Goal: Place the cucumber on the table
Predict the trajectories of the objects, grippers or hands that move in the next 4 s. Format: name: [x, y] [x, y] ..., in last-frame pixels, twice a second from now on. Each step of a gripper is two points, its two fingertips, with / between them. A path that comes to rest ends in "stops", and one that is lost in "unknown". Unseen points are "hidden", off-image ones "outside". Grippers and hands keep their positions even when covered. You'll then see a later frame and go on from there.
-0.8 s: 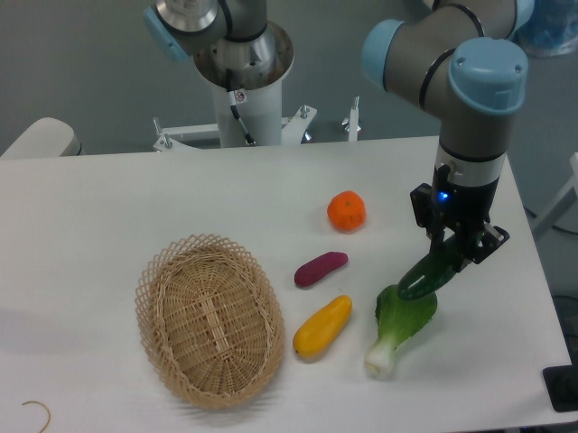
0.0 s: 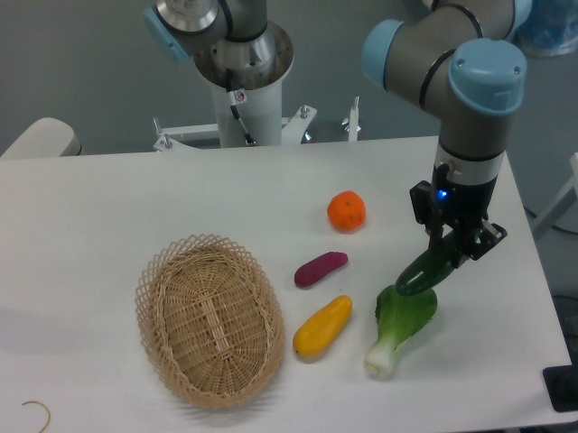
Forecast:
dark green cucumber: [431, 266] [422, 265] [444, 254] [446, 243] [440, 232] [434, 229] [429, 227] stops
gripper: [457, 262]/[437, 248] [443, 264]/[425, 249] [470, 253]/[456, 238] [467, 249]/[457, 233] [455, 237]/[447, 221] [443, 231]/[434, 216] [440, 233]/[428, 212] [460, 241]/[434, 206] [493, 247]/[456, 213]

